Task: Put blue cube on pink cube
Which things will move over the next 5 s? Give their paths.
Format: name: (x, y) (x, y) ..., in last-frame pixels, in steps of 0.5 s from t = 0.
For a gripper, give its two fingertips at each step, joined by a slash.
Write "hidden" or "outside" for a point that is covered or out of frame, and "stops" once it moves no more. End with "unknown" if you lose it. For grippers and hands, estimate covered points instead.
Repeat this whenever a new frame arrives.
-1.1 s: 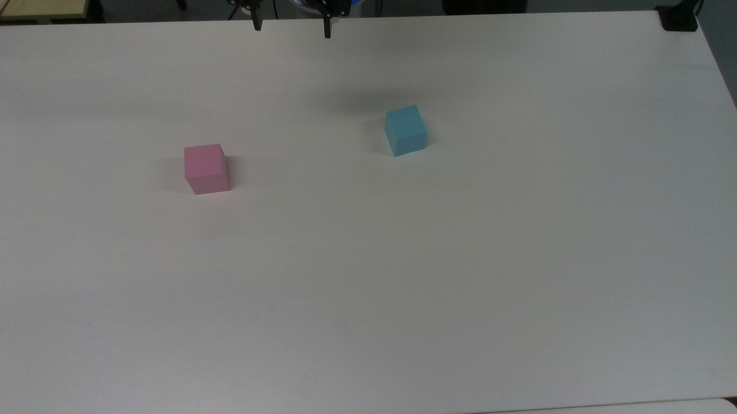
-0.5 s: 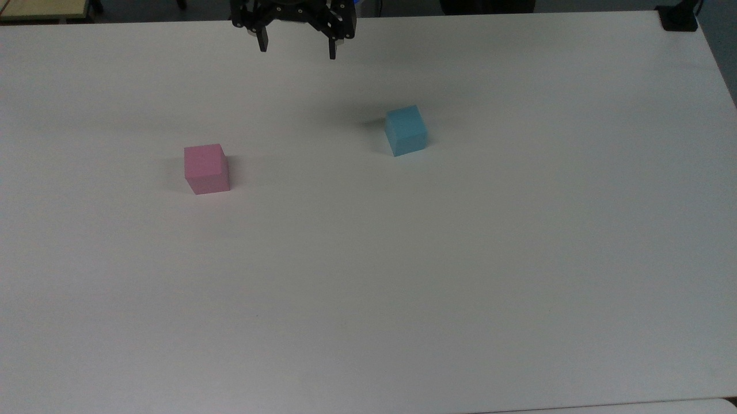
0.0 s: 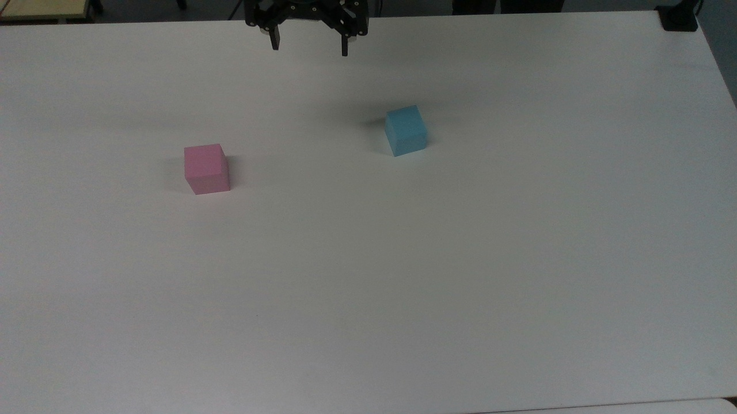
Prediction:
blue cube: (405, 130) (405, 130) (405, 130) (405, 130) (406, 130) (407, 131) (390, 114) (334, 92) (241, 109) (193, 139) (194, 150)
gripper: (279, 44)/(341, 48) (281, 43)/(344, 46) (337, 62)/(397, 59) (384, 96)/(435, 84) (391, 120)/(436, 108) (396, 127)/(433, 116) (388, 115)/(416, 109) (325, 80)/(359, 77) (210, 100)/(245, 99) (181, 137)/(211, 138) (184, 147)/(214, 146)

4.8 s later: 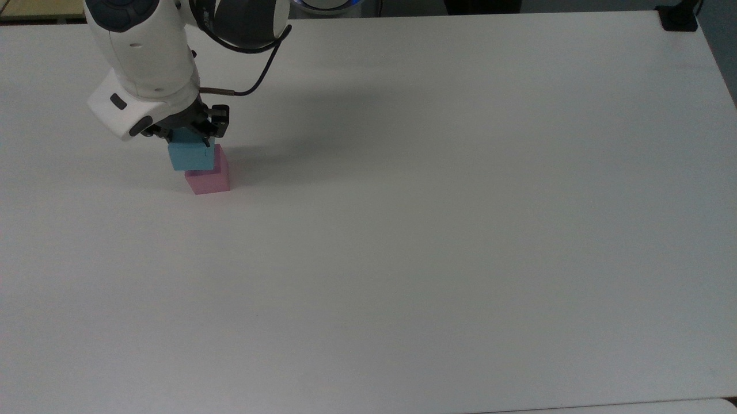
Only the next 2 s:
gripper: (181, 141)/(211, 141) (187, 152)/(217, 151) (174, 150)/(227, 149) (144, 127)/(202, 131) (199, 45)/(263, 46)

